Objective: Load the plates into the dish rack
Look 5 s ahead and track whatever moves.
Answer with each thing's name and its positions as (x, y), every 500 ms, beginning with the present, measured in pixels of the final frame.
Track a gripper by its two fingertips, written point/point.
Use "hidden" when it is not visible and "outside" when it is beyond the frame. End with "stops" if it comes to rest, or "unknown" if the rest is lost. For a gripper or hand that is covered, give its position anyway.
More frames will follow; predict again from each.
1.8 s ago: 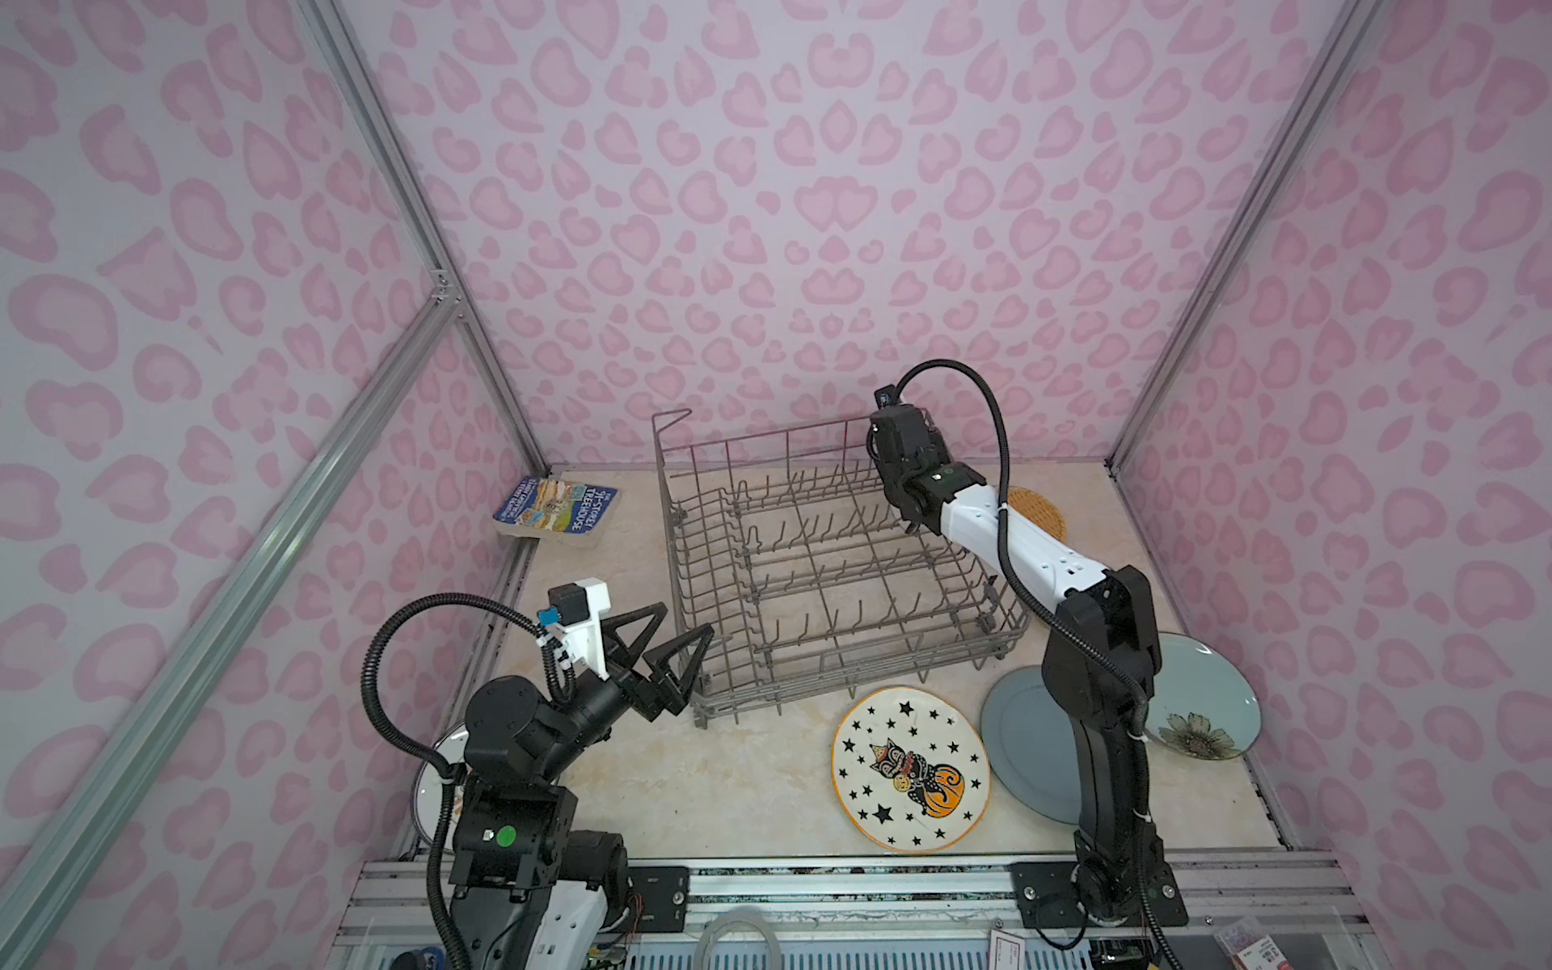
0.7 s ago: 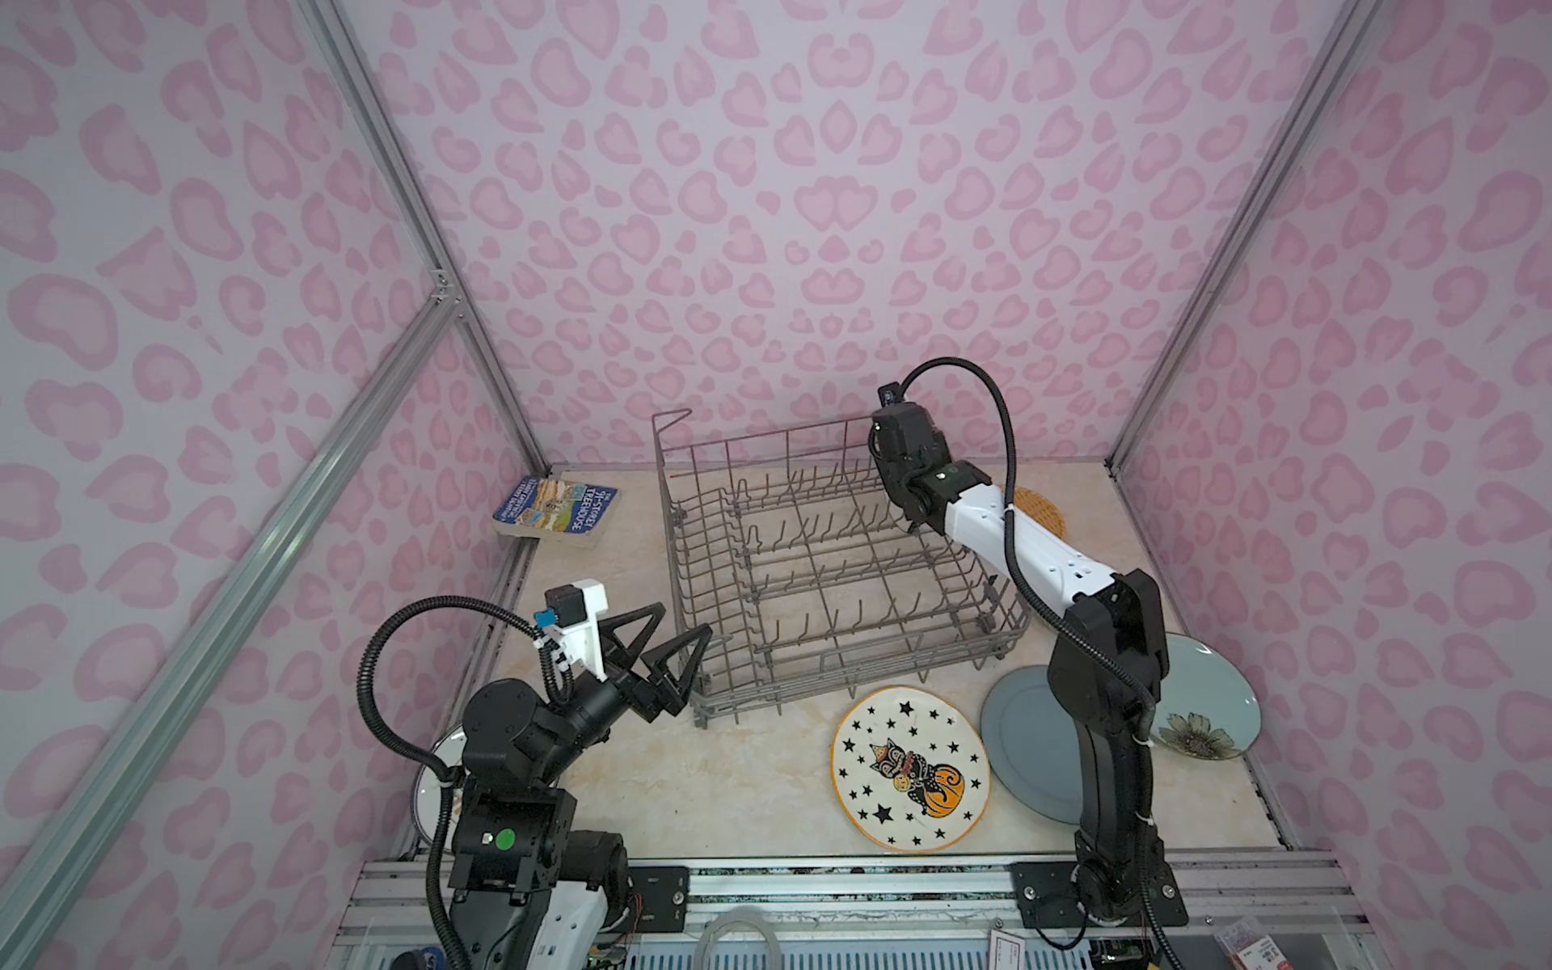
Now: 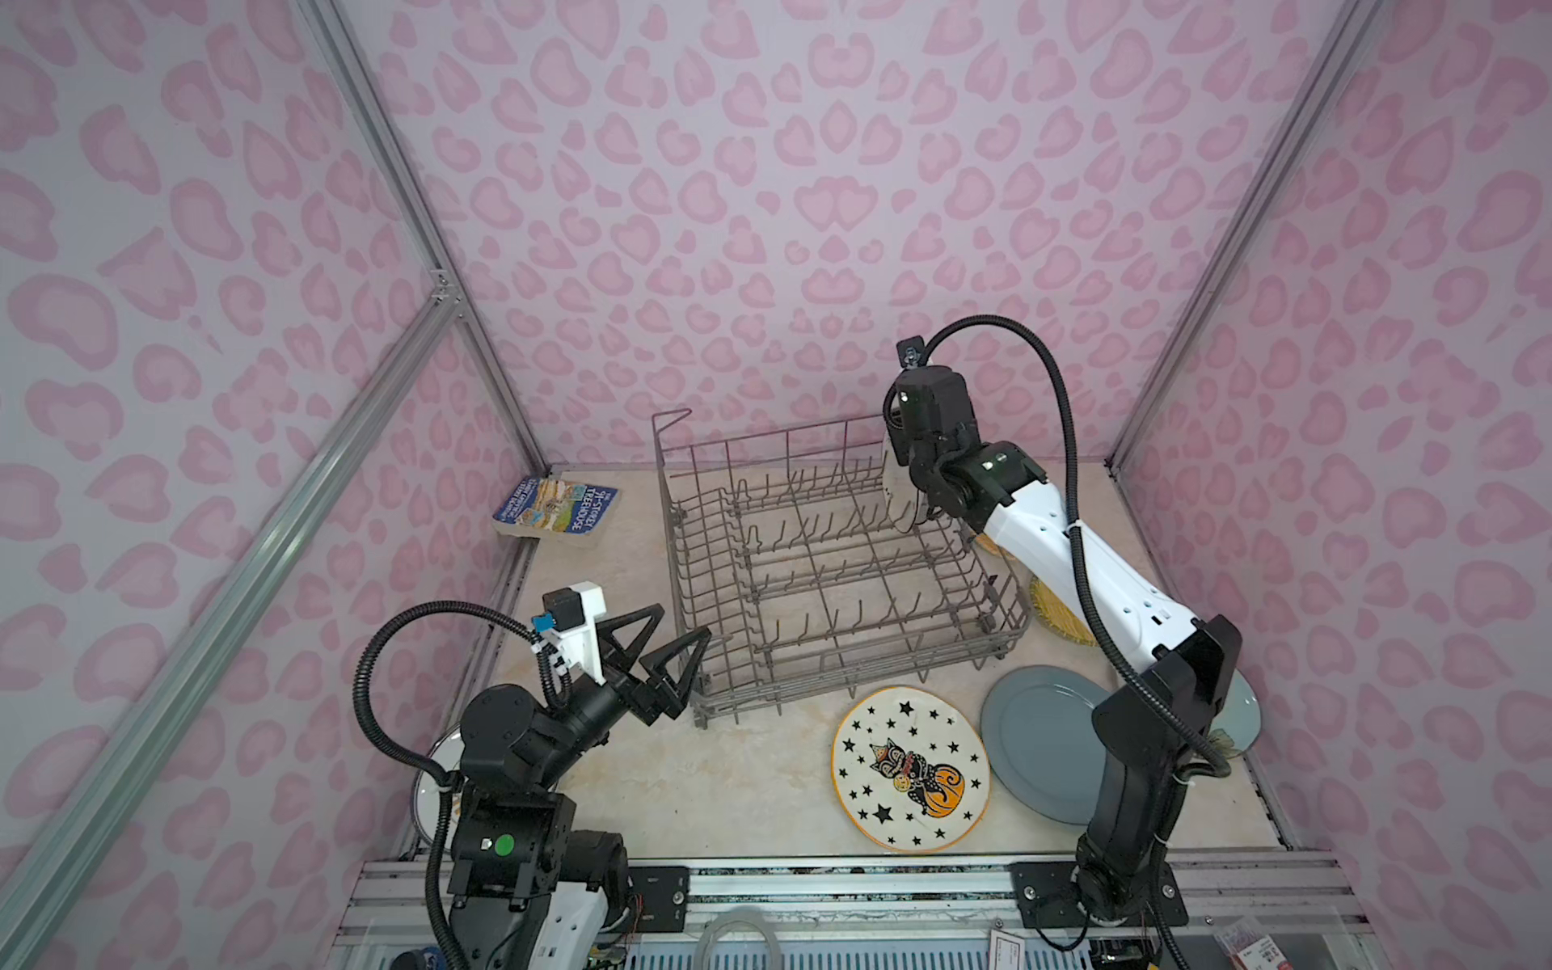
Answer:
white plate with orange sunburst: (480, 778) (480, 778) (480, 778) (485, 776) (487, 774) (484, 769) (480, 764) (517, 715) (553, 701) stops
robot's left gripper: (661, 607)/(706, 629) (643, 614)/(692, 619) (564, 714)/(618, 661) (513, 802)/(534, 724) (526, 825)/(527, 749) (542, 834)/(535, 762) (537, 810)/(530, 773) (537, 789)/(537, 786) (547, 776)/(546, 766) (538, 774)/(537, 730) (547, 778)/(548, 733)
robot's right gripper: (914, 409)/(949, 399) (921, 455)/(990, 438) (888, 548)/(961, 522) (857, 588)/(926, 557) (849, 610)/(914, 579) (845, 614)/(909, 583) (850, 610)/(915, 581) (858, 609)/(923, 582) (859, 608)/(924, 581) (853, 612)/(916, 584) (809, 646)/(860, 611)

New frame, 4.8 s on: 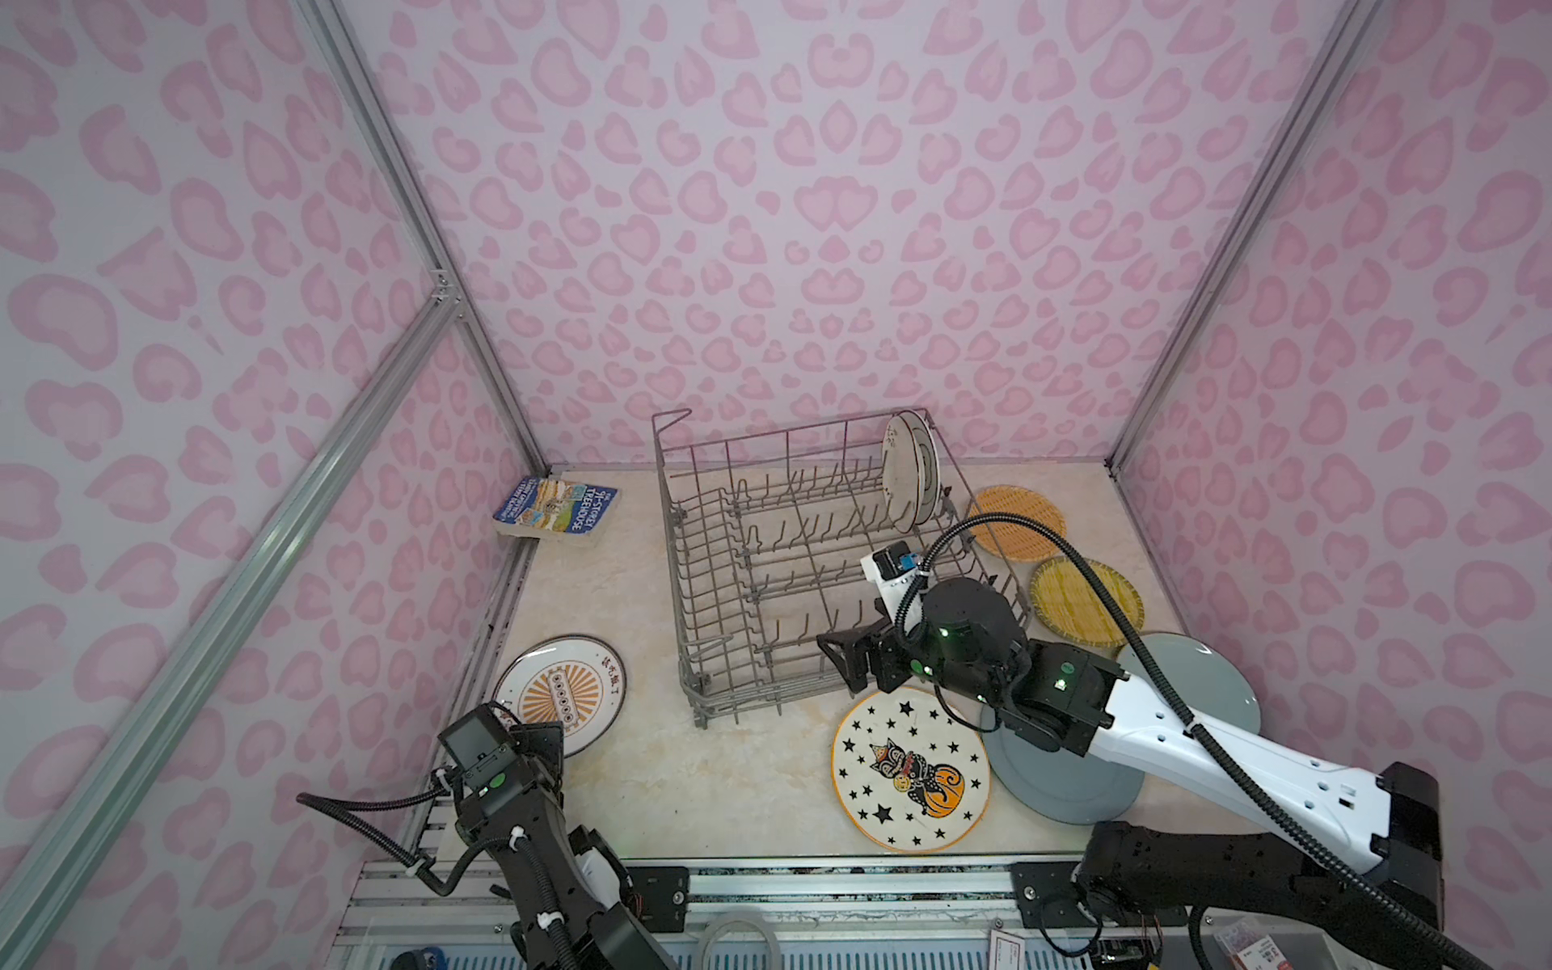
white plate with orange sunburst: (558, 698) (559, 696) (563, 684) (563, 669) (529, 584) (690, 491) (812, 483) (812, 497) (808, 492) (832, 485) (897, 444)
robot's left gripper: (546, 784)/(547, 734) (546, 761)/(546, 723) (547, 743)/(546, 727) (549, 720)/(548, 716) (508, 642)/(508, 638) (617, 495)/(618, 491) (750, 504)/(751, 501) (753, 518)/(755, 516) (749, 515)/(751, 513) (715, 513)/(737, 482) (699, 516)/(739, 506)
robot's right gripper: (820, 638)/(875, 605) (806, 649)/(857, 615) (807, 648)/(858, 614) (829, 625)/(884, 593) (884, 583)/(941, 567) (900, 542)/(953, 538) (883, 509)/(928, 516) (865, 496)/(886, 506) (870, 504)/(873, 506) (900, 492)/(902, 493) (955, 448)/(958, 449)

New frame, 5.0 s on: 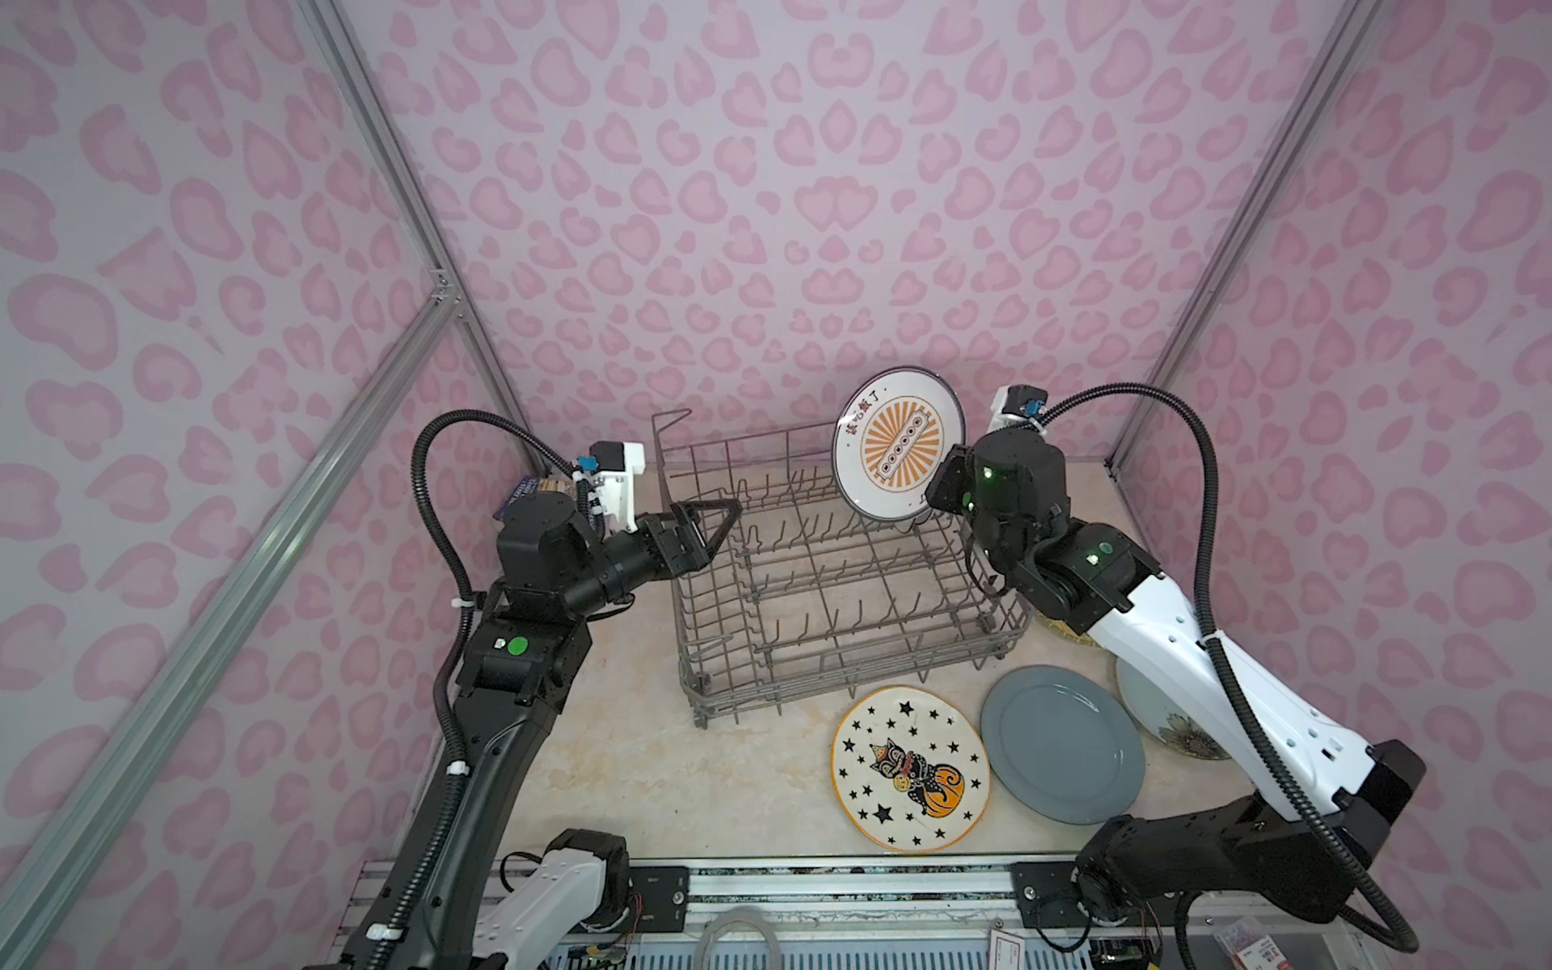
robot's left gripper: (699, 516)/(739, 506) (726, 593)/(769, 603) (735, 593)/(773, 611) (738, 590)/(774, 609) (738, 590)/(774, 609) (737, 589)/(774, 608) (736, 589)/(773, 608) (734, 589)/(771, 607) (733, 588)/(769, 606) (729, 586)/(765, 602) (721, 583)/(761, 599)
robot's right gripper: (955, 448)/(958, 449) (947, 414)/(951, 414) (928, 416)/(931, 416) (915, 425)/(918, 424) (910, 424)/(913, 423) (906, 432)/(909, 431) (900, 453)/(903, 452) (898, 462)/(901, 461) (893, 465)/(907, 460) (888, 437)/(918, 430) (941, 482)/(1004, 478)

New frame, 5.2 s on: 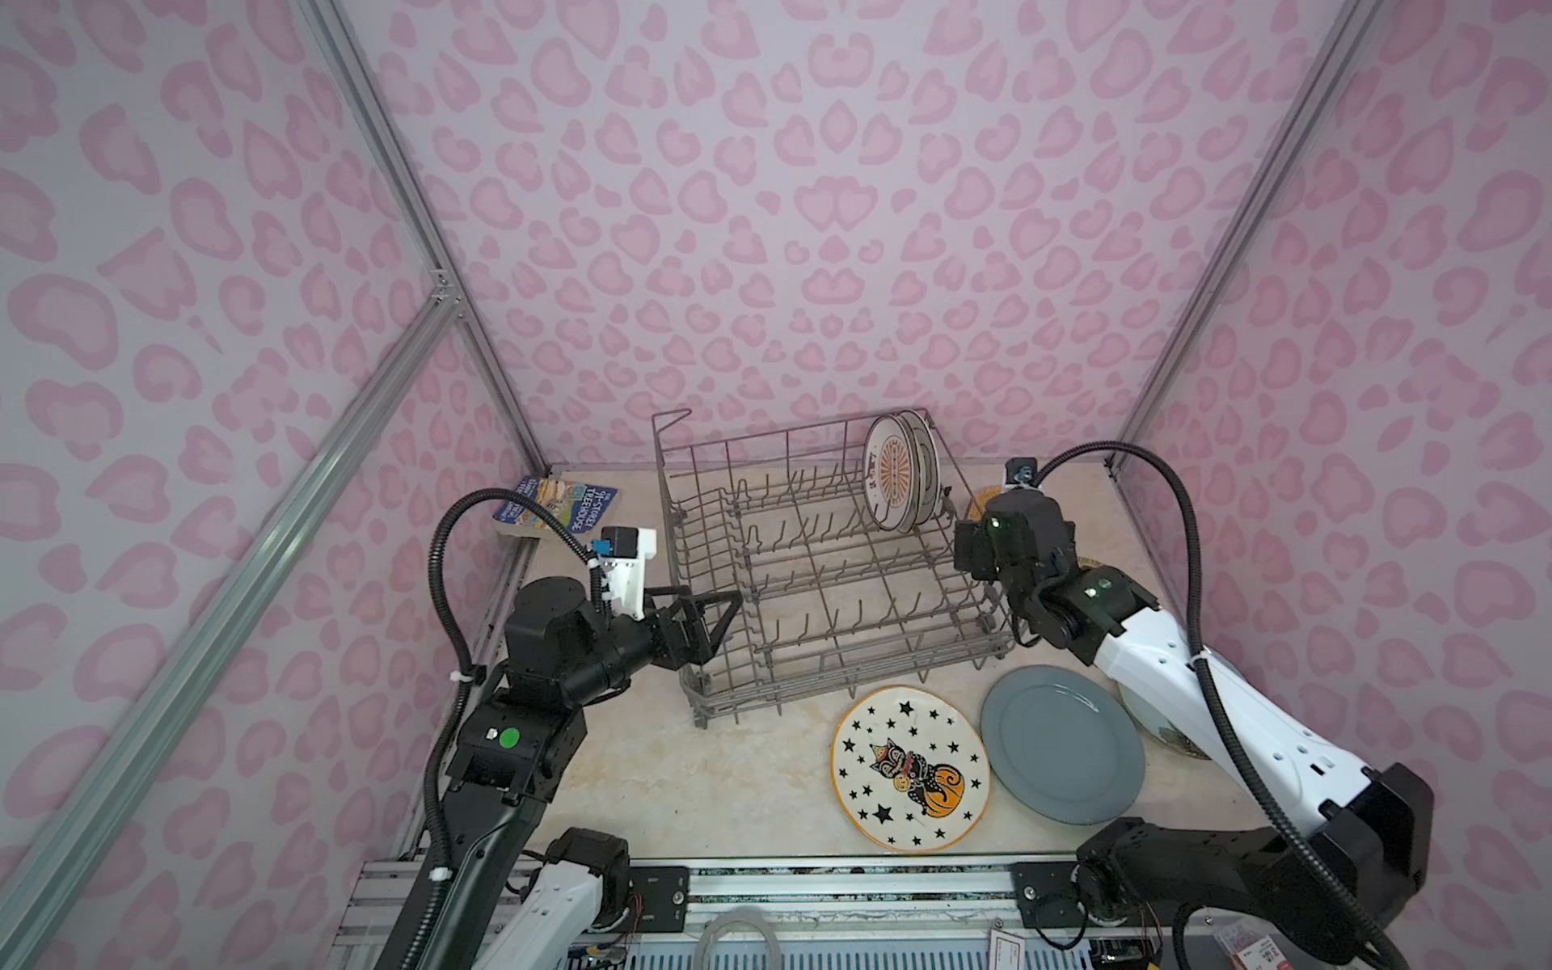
robot's left gripper: (689, 590)/(738, 596) (645, 694)/(701, 671) (656, 698)/(702, 670) (655, 677)/(695, 645) (639, 658)/(674, 623) (624, 648)/(664, 606) (609, 624)/(655, 583) (643, 624)/(685, 600) (747, 715)/(788, 711) (789, 755)/(834, 753) (802, 769)/(840, 760)
robot's right gripper: (971, 527)/(1043, 528) (990, 579)/(1057, 590) (975, 591)/(1038, 601) (965, 594)/(1025, 605) (947, 600)/(1000, 613) (943, 604)/(994, 620) (951, 574)/(1008, 592) (965, 567)/(1024, 582) (976, 583)/(1036, 596) (973, 618)/(1027, 625) (973, 653)/(1025, 659)

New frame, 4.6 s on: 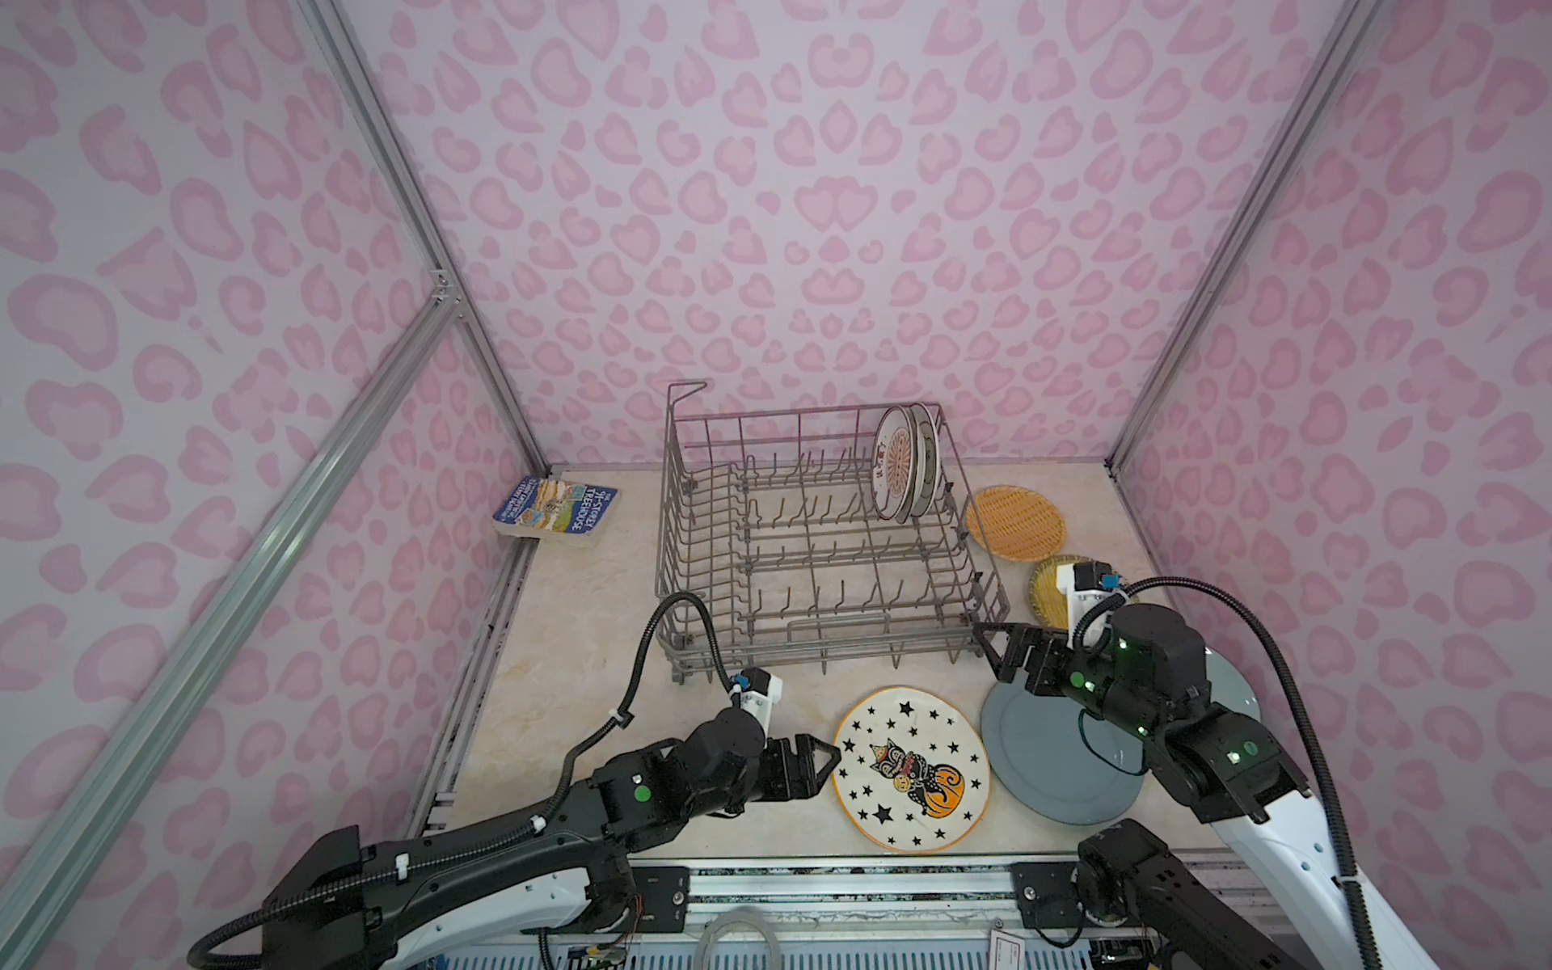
plate with cat and black stars: (909, 769) (909, 769) (909, 769) (922, 769) (908, 772) (925, 763) (950, 669) (937, 587) (929, 566) stops
robot's left gripper: (794, 757)/(838, 754) (806, 771)/(843, 762) (836, 773)/(865, 764) (856, 770)/(869, 765) (846, 768)/(850, 766) (849, 752)/(852, 751) (894, 655)/(897, 654) (857, 580)/(859, 578) (855, 564)/(857, 562) (854, 567)/(855, 565) (841, 569)/(854, 553)
robot's right gripper: (976, 628)/(1029, 634) (971, 655)/(1022, 660) (974, 689)/(1017, 695) (978, 701)/(1021, 711) (978, 683)/(1022, 694) (979, 638)/(1027, 647) (1010, 568)/(1059, 581) (989, 583)/(1020, 592) (970, 587)/(986, 595) (976, 576)/(982, 582) (973, 583)/(975, 586)

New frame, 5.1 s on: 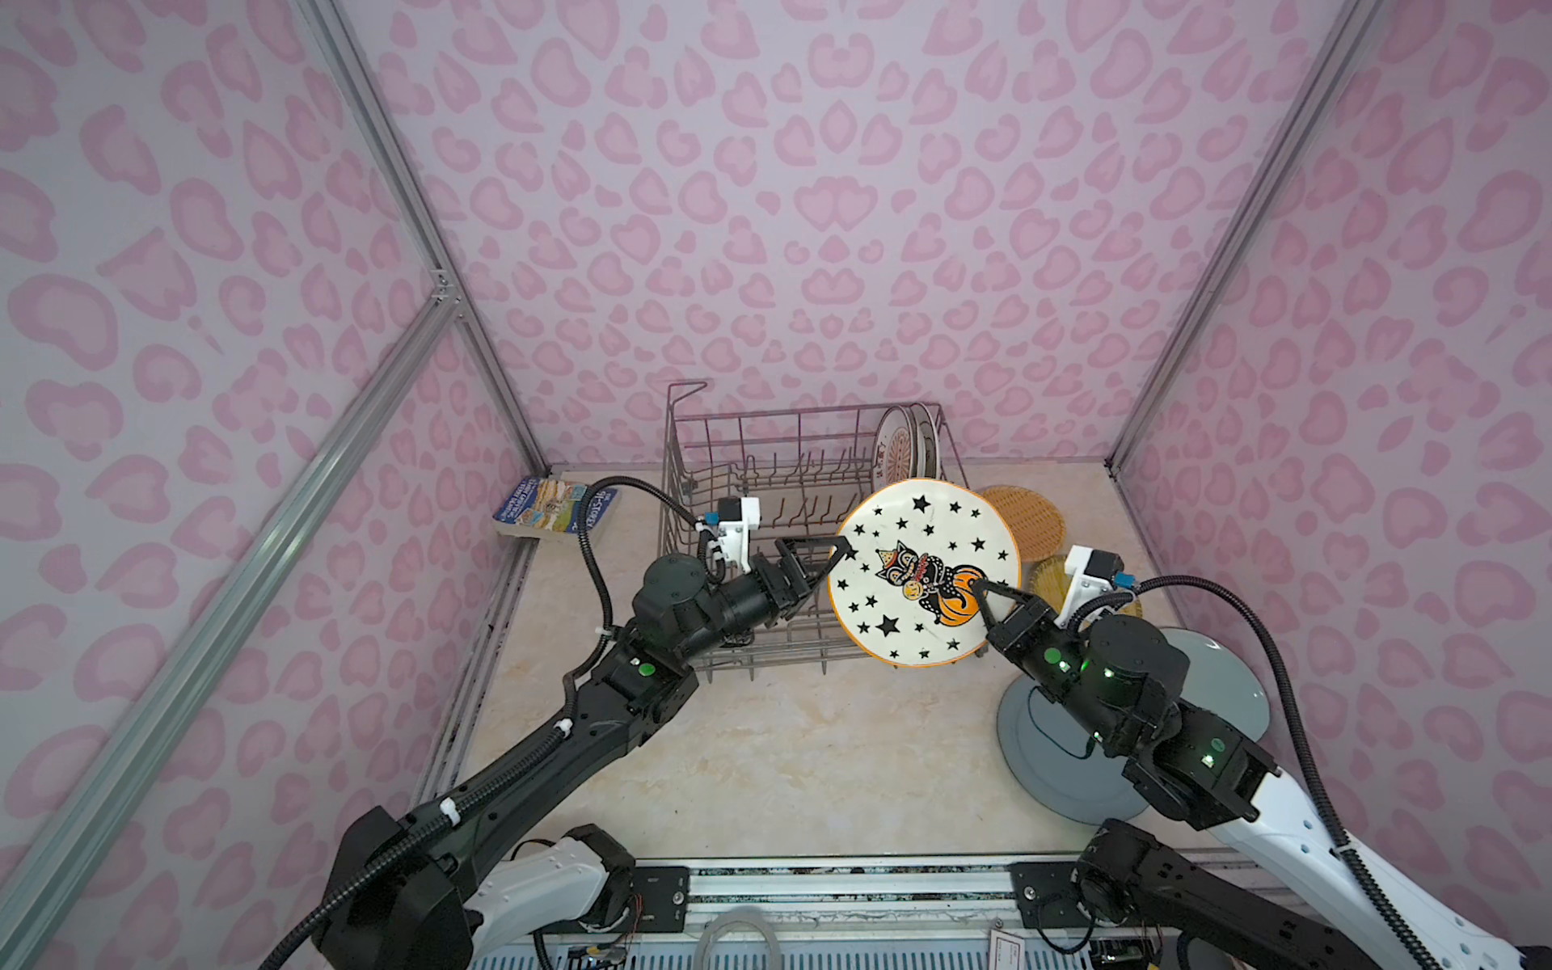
plate with cat and black stars: (924, 572) (968, 541) (931, 453) (904, 439) hidden hidden hidden hidden hidden (868, 461) (868, 461)
robot's left gripper: (826, 565)/(845, 542) (719, 544)/(754, 551) (680, 581)/(736, 606) (690, 588)/(744, 621) stops
robot's right gripper: (979, 582)/(981, 585) (1018, 546)/(1022, 548) (972, 443)/(978, 443) (915, 411)/(921, 410) (901, 407)/(906, 406) (896, 404)/(901, 403) (897, 408)/(901, 408) (892, 418)/(897, 417) (891, 428)/(896, 427) (886, 441)/(891, 441) (884, 444)/(897, 442)

